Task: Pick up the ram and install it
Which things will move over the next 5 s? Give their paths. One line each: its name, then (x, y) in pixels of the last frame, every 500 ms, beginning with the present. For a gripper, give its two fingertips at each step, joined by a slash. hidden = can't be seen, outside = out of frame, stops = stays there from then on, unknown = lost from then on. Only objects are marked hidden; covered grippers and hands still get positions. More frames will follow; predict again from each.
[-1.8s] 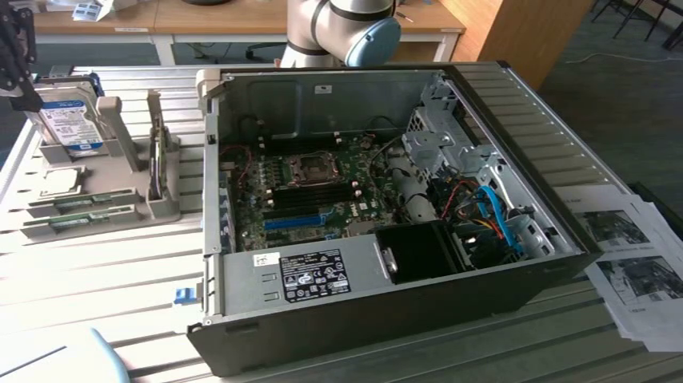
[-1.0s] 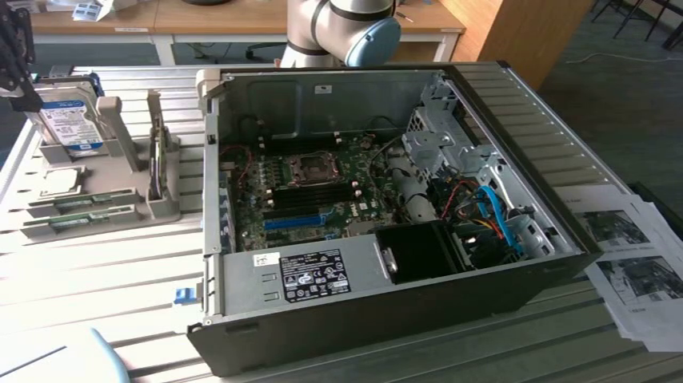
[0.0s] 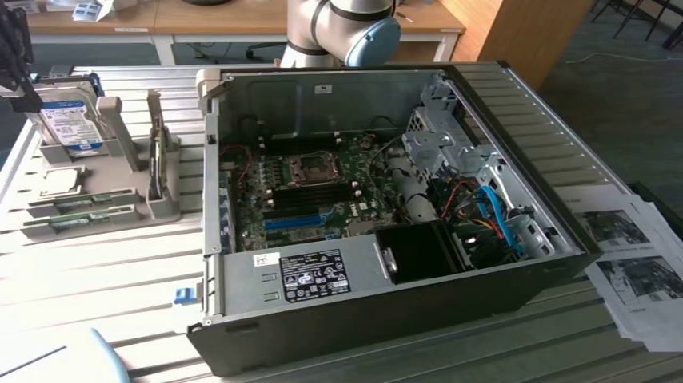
black robot gripper: (27, 111)/(34, 101) (27, 111)/(34, 101) (27, 111)/(34, 102) (27, 112)/(34, 102) (27, 112)/(34, 103) (28, 114)/(36, 105) (30, 117)/(38, 107) (32, 120)/(40, 110) (34, 124)/(42, 114) (37, 127)/(44, 118) (38, 131)/(46, 122)

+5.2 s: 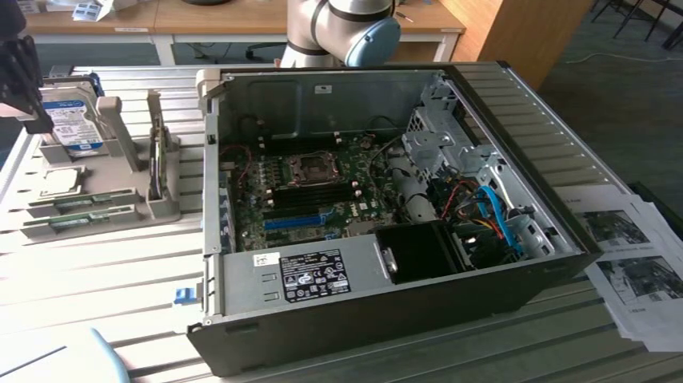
black robot gripper: (39, 133)/(47, 123) (40, 136)/(48, 126) (42, 139)/(50, 129) (44, 142)/(52, 133) (46, 146)/(53, 136) (48, 148)/(55, 139) (49, 150)/(56, 140) (50, 152)/(58, 142) (52, 154)/(59, 144) stops

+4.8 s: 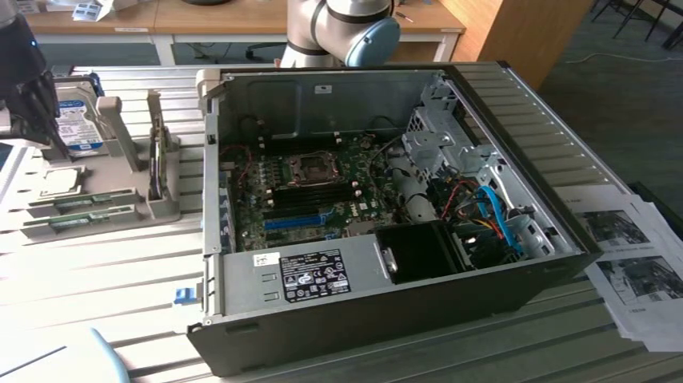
black robot gripper: (54, 159)/(62, 149) (54, 159)/(62, 149) (54, 159)/(62, 149) (54, 160)/(62, 150) (54, 161)/(62, 150) (54, 162)/(62, 151) (57, 165)/(64, 154) (60, 169)/(68, 159) (63, 174)/(71, 163) stops

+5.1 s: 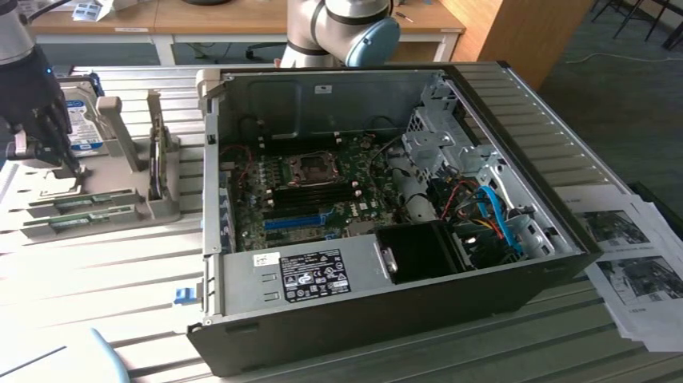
black robot gripper: (65, 178)/(73, 167) (64, 180)/(72, 169) (64, 182)/(71, 171) (63, 184)/(70, 173) (62, 186)/(70, 175) (61, 188)/(68, 177) (60, 191)/(68, 180) (60, 193)/(67, 181) (60, 194)/(67, 182) (62, 197)/(70, 185) (65, 200)/(72, 188)

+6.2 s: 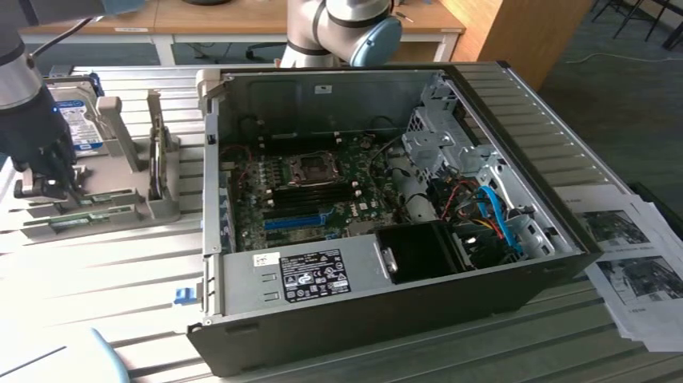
black robot gripper: (70, 207)/(78, 196) (72, 209)/(79, 197) (73, 209)/(80, 197) (75, 209)/(83, 198) (78, 210)/(85, 199) (78, 210)/(86, 199) (79, 211)/(87, 200) (80, 212)/(87, 202) (81, 214)/(88, 203) stops

